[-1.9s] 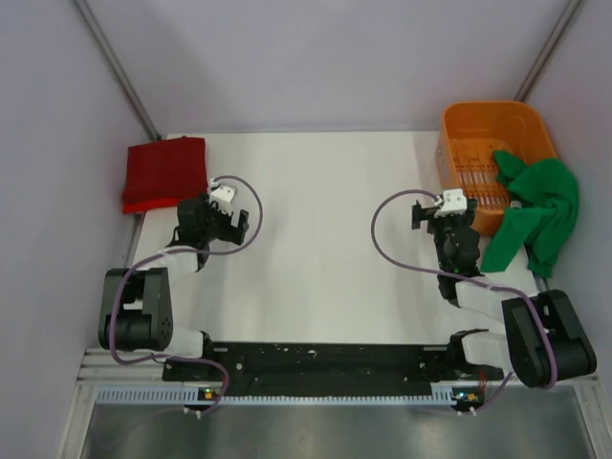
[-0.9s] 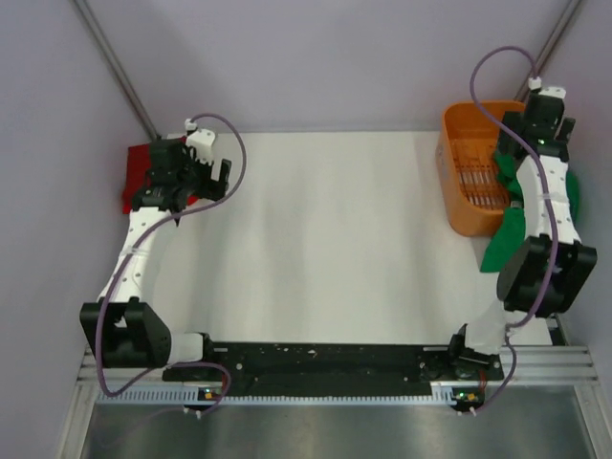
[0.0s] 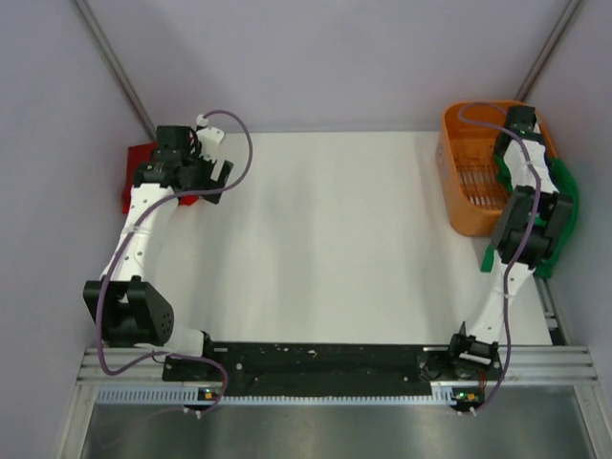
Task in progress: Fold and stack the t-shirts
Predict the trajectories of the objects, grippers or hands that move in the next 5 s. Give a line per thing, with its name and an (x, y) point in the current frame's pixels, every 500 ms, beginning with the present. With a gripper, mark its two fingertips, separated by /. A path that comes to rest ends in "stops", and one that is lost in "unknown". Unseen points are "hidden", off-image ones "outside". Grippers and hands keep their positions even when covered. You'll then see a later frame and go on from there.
green t-shirt: (535, 210) (539, 191) (506, 153) (373, 198) (316, 208) (310, 206) (309, 206) (309, 201) (328, 163) (335, 165) (339, 179)
robot's left gripper: (189, 179)/(220, 193) (187, 179)/(218, 193) (186, 179)/(218, 193) (173, 178)/(206, 191) (163, 177)/(197, 190) (220, 198)/(241, 218) (263, 268)/(268, 296) (262, 268)/(262, 268) (222, 176)/(222, 176) (204, 184)/(204, 184) (288, 201)/(288, 201)
robot's right gripper: (554, 179)/(554, 179) (574, 121)/(575, 121) (580, 37)/(581, 37) (425, 55)/(426, 54) (299, 124)/(300, 124) (342, 132)/(365, 123) (344, 201)/(367, 196) (347, 199)/(348, 199) (370, 130)/(371, 130) (384, 77)/(384, 77) (362, 97)/(363, 97)

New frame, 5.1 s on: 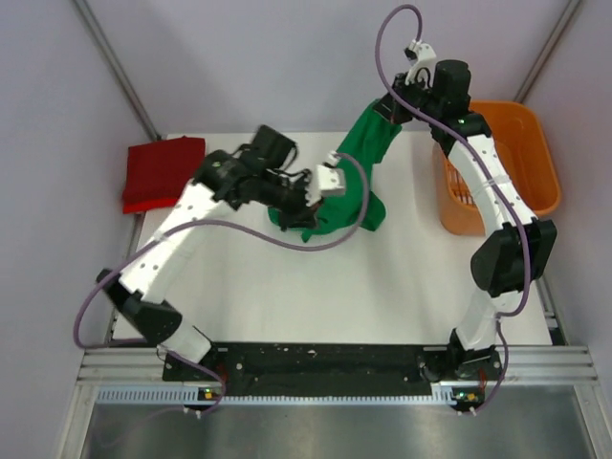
green t-shirt: (339, 182) (358, 213) (354, 220) (357, 217) (357, 215) (356, 205) (335, 175) (319, 183) (321, 160) (329, 86) (313, 181)
robot's left gripper: (317, 227)/(317, 227) (375, 248)/(366, 281) (276, 179)/(285, 195) (266, 188)/(278, 204) (275, 197)/(284, 208) (271, 198)/(271, 198) (198, 121)/(198, 121) (158, 131)/(158, 131) (195, 82)/(195, 82) (188, 53)/(188, 53) (205, 219)/(205, 219)
robot's right gripper: (371, 106)/(371, 106) (374, 134)/(392, 128) (386, 183)/(412, 178) (382, 273)/(406, 269) (383, 283)/(401, 281) (407, 242)/(408, 242) (474, 137)/(475, 137) (485, 140)/(486, 140) (440, 64)/(441, 64) (474, 51)/(475, 51) (373, 273)/(373, 271)

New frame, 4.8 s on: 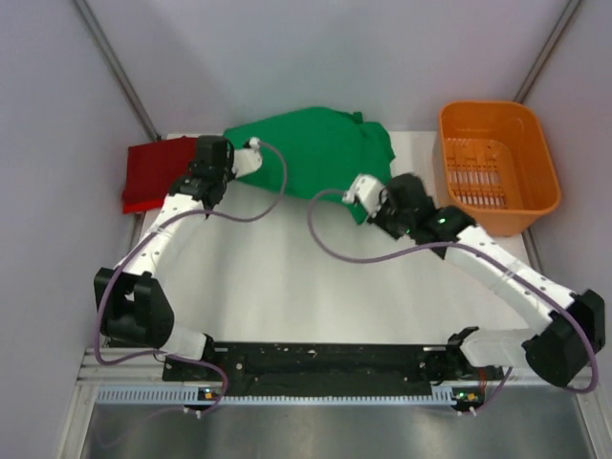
green t-shirt: (314, 158) (311, 225) (311, 226) (316, 218) stops
robot's left gripper: (202, 166)/(202, 166) (194, 261)/(194, 261) (192, 261)/(192, 261) (193, 264)/(193, 264) (208, 275)/(208, 275) (206, 275)/(206, 275) (206, 271)/(206, 271) (206, 270)/(206, 270) (206, 271)/(206, 271) (207, 273)/(207, 273) (212, 262)/(212, 262)
robot's right gripper: (384, 218)/(384, 217) (365, 329)/(368, 312) (382, 257)/(400, 251) (398, 249)/(399, 249) (412, 221)/(425, 218) (378, 287)/(378, 266) (396, 327)/(388, 307) (386, 313)/(378, 290) (387, 316)/(382, 301) (406, 310)/(406, 310) (417, 272)/(417, 271)

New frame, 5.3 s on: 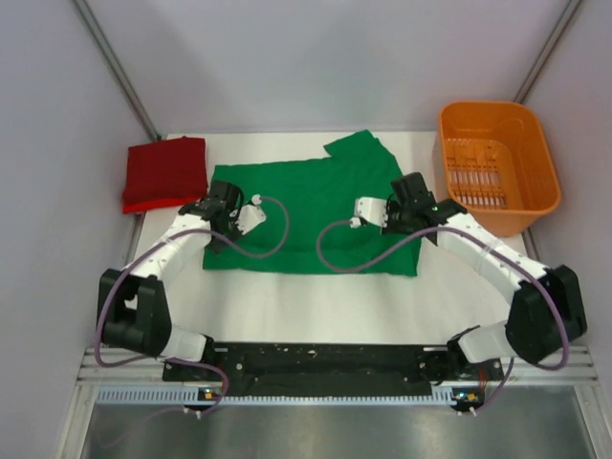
green t-shirt: (319, 211) (317, 204) (317, 201) stops
robot's left gripper: (214, 246)/(214, 246) (211, 225)/(211, 225) (212, 223)/(212, 223) (202, 206)/(216, 222) (198, 204)/(213, 216) (199, 240)/(212, 249) stops
robot's right gripper: (403, 220)/(403, 219) (398, 179)/(398, 178) (391, 178)/(391, 178) (385, 178)/(386, 164) (363, 181)/(371, 169) (353, 218)/(360, 208) (360, 216)/(365, 209) (358, 216)/(364, 208) (358, 207)/(365, 200) (359, 209)/(365, 203) (364, 210)/(364, 209)

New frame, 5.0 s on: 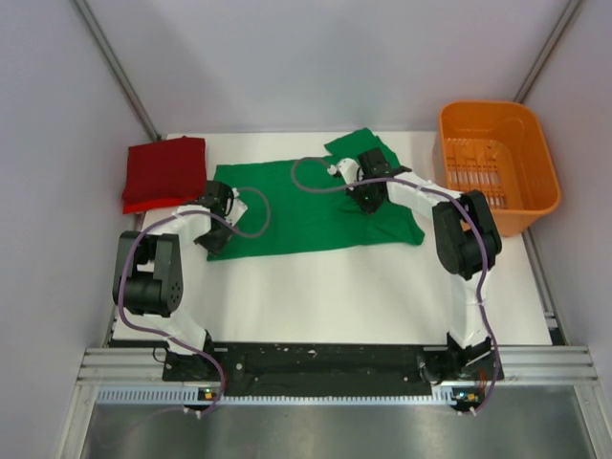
robot's left gripper: (198, 243)/(211, 253) (198, 243)/(211, 253) (196, 243)/(211, 254) (207, 233)/(222, 250) (215, 257)/(220, 264) (208, 256)/(208, 256) (205, 256)/(205, 256) stops
robot's right gripper: (364, 210)/(364, 209) (354, 187)/(354, 187) (339, 191)/(345, 177) (382, 194)/(399, 187) (406, 233)/(417, 232) (418, 229)/(418, 229) (399, 225)/(410, 225) (396, 233)/(402, 233) (397, 237)/(397, 237) (405, 231)/(406, 231) (405, 229)/(416, 228)

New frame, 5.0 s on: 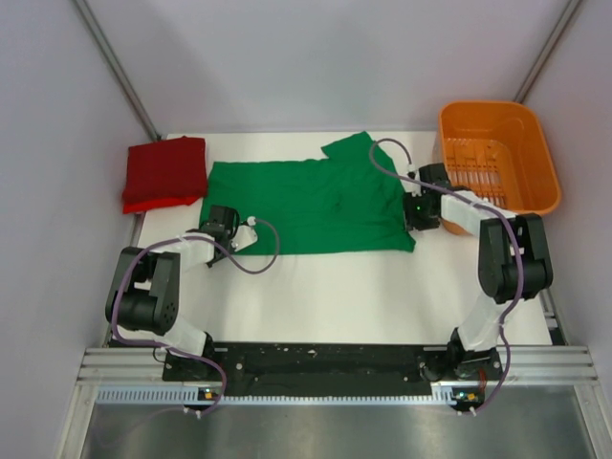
green t-shirt: (314, 201) (314, 203) (315, 216) (315, 243) (313, 256) stops
robot's left gripper: (203, 254)/(203, 254) (203, 254)/(203, 254) (202, 261)/(202, 261) (195, 294)/(195, 294) (190, 277)/(195, 288) (197, 189)/(209, 195) (219, 191)/(229, 199) (220, 200)/(224, 213) (215, 200)/(216, 209) (217, 211)/(217, 212) (210, 221)/(210, 221)
robot's right gripper: (405, 229)/(417, 228) (405, 241)/(417, 242) (417, 260)/(417, 260) (417, 281)/(418, 281) (414, 276)/(433, 276) (374, 157)/(392, 153) (361, 178)/(374, 175) (364, 183)/(364, 183) (366, 186)/(367, 186) (369, 185)/(369, 185) (380, 206)/(381, 205)

